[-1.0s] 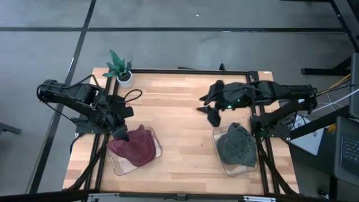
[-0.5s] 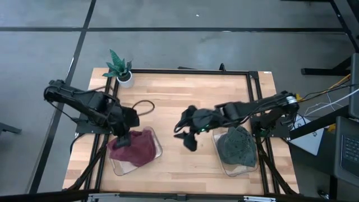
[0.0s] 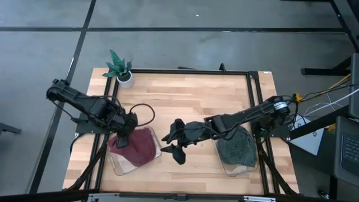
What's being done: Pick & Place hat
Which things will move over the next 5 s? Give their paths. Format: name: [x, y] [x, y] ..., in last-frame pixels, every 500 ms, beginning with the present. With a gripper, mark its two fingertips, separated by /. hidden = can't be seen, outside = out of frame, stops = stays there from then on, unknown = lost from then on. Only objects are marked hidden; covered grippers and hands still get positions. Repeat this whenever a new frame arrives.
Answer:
robot's left gripper: [129, 134]/[129, 135] [127, 137]/[127, 141] [120, 143]/[123, 149] [127, 147]/[130, 152] [141, 146]/[143, 151] [131, 145]/[133, 150] [149, 129]/[149, 135] [166, 122]/[165, 129] [171, 121]/[171, 127] stops
robot's right gripper: [161, 150]/[162, 141] [163, 151]/[165, 142] [166, 157]/[164, 147] [176, 157]/[174, 146] [188, 152]/[185, 142] [190, 149]/[188, 138] [201, 145]/[199, 134] [216, 133]/[213, 124] [222, 120]/[220, 111] [223, 113]/[223, 105] [222, 113]/[223, 106]

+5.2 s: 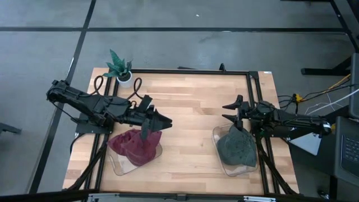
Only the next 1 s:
robot's left gripper: [172, 121]/[172, 125] [172, 121]/[172, 126] [170, 129]/[167, 136]

